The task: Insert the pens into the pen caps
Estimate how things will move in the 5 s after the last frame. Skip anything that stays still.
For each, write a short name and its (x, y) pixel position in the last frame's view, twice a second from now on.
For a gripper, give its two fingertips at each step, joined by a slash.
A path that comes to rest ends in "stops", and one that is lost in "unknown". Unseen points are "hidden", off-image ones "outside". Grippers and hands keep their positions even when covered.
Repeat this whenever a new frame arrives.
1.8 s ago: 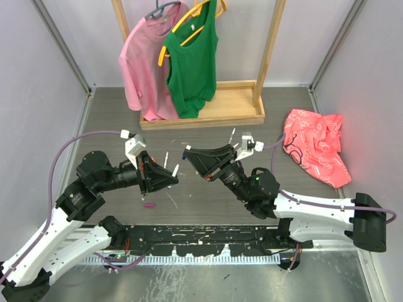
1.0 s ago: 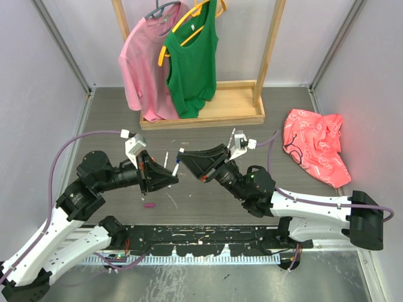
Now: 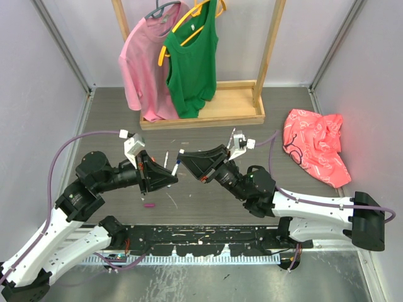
white pen with blue tip: (173, 174) (173, 174) (173, 174) (171, 173) (171, 171) (172, 165) (170, 159) (169, 162) (170, 163) (171, 161) (171, 159)
blue pen cap with white end: (179, 157) (180, 158) (179, 158) (178, 158) (178, 156) (177, 150) (174, 143) (174, 147) (174, 148) (175, 146) (178, 144)
robot's left gripper: (178, 176)/(178, 177) (178, 176)/(178, 177) (177, 174)/(178, 175) (175, 174)/(176, 175) (175, 170)/(176, 172) (178, 167)/(179, 168) (175, 159)/(176, 160) (175, 164)/(176, 165) (176, 164)/(176, 166) (176, 164)/(177, 165) (175, 155)/(176, 157)
robot's right gripper: (179, 155)/(180, 153) (179, 157)/(180, 156) (178, 157)/(178, 156) (176, 159)/(177, 158) (175, 157)/(176, 156) (176, 156)/(179, 153) (185, 164)/(192, 156) (175, 145)/(187, 137) (168, 145)/(176, 138) (171, 143)/(172, 142) (172, 139)/(174, 138)

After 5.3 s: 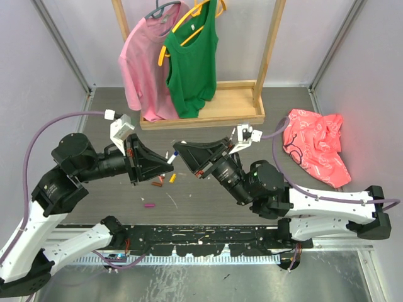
white pen with blue tip: (168, 163) (163, 170) (162, 171) (165, 160) (165, 162) (164, 170) (167, 163) (174, 155) (191, 160) (205, 163) (208, 164)
blue pen cap with white end: (179, 148) (172, 153) (168, 154) (170, 143) (169, 147) (168, 156) (170, 148) (177, 141) hidden hidden hidden
robot's left gripper: (173, 160)/(174, 162) (170, 166)/(170, 168) (168, 172)/(168, 174) (173, 163)/(174, 164) (172, 159)/(172, 160) (170, 171)/(170, 173) (169, 163)/(170, 164) (177, 156)/(179, 156) (192, 160)/(194, 160) (207, 167)/(208, 167) (208, 166)/(210, 166)
robot's right gripper: (170, 149)/(172, 148) (161, 154)/(163, 153) (160, 160)/(162, 159) (163, 152)/(168, 149) (185, 168)/(193, 159) (197, 183)/(213, 172) (209, 172)/(227, 168) (215, 186)/(235, 185) (225, 184)/(245, 184) (235, 184)/(254, 185) (237, 187)/(256, 188)

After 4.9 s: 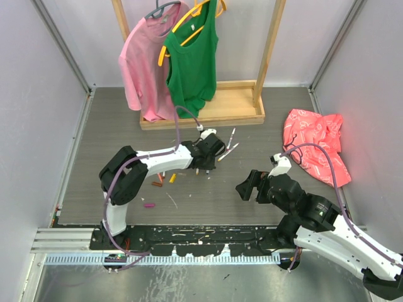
robot's left gripper: (208, 166)/(210, 166) (206, 166)/(208, 167) (206, 166)/(210, 166) (207, 152)/(213, 153) (185, 147)/(192, 148) (151, 161)/(158, 162) (146, 177)/(153, 177) (150, 174)/(156, 173) (152, 168)/(158, 166) stops
robot's right gripper: (237, 187)/(256, 188) (236, 188)/(256, 188) (236, 188)/(256, 188) (236, 186)/(256, 186) (235, 184)/(256, 185) (230, 182)/(250, 183) (229, 182)/(249, 185) (229, 185)/(248, 188) stops

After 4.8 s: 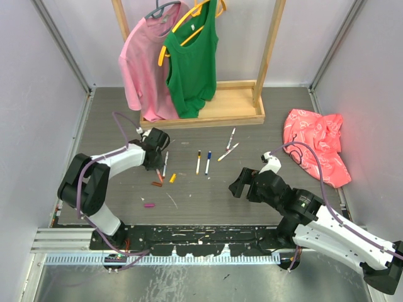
orange pen: (157, 171) (158, 170) (157, 165) (165, 164) (177, 169) (184, 174) (185, 174) (185, 173) (184, 172) (181, 171) (165, 171)
robot's left gripper: (154, 167)/(158, 167) (155, 166)/(157, 165) (155, 165)/(157, 164) (158, 150)/(160, 150) (177, 167)/(178, 167) (183, 170)/(185, 170) (185, 170)/(186, 170) (184, 169)/(187, 169) (184, 170)/(189, 170) (186, 170)/(188, 170) (167, 168)/(169, 168)
robot's right gripper: (230, 187)/(249, 190) (230, 187)/(249, 190) (231, 187)/(250, 190) (223, 185)/(242, 186) (194, 178)/(207, 176) (182, 186)/(190, 184) (183, 184)/(188, 184) (184, 183)/(185, 183) (183, 183)/(184, 182) (182, 182)/(182, 182) (188, 184)/(197, 182)

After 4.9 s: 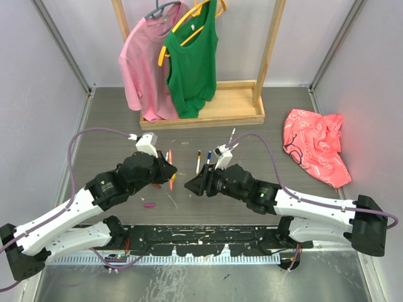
orange pen: (171, 170) (139, 174) (128, 181) stops
robot's left gripper: (173, 168)/(174, 168) (144, 172)/(145, 172) (131, 179)/(133, 180) (132, 180)/(134, 180) (129, 178)/(131, 179) stops
robot's right gripper: (186, 184)/(194, 183) (190, 181)/(200, 176) (182, 176)/(189, 169) (180, 177)/(185, 170) (182, 176)/(184, 172) (185, 176)/(187, 175) (209, 193)/(211, 191) (216, 198)/(218, 196) stops

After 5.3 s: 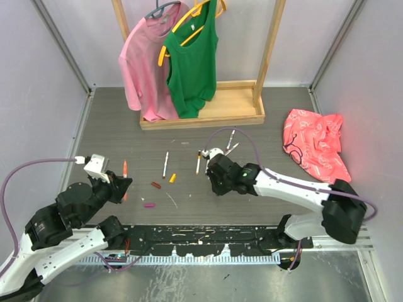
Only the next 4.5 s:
orange pen: (125, 181) (140, 180) (164, 184) (182, 190) (192, 195) (191, 193) stops
robot's left gripper: (129, 178)/(131, 178) (144, 178)/(146, 178) (175, 182)/(176, 183) (190, 192)/(192, 194) (196, 192)/(198, 193) stops
robot's right gripper: (214, 189)/(216, 188) (202, 170)/(204, 169) (202, 170)/(203, 169) (206, 165)/(207, 164) (208, 163)/(208, 162) (204, 164)/(204, 163) (203, 164)/(203, 163) (200, 167)/(200, 166) stops

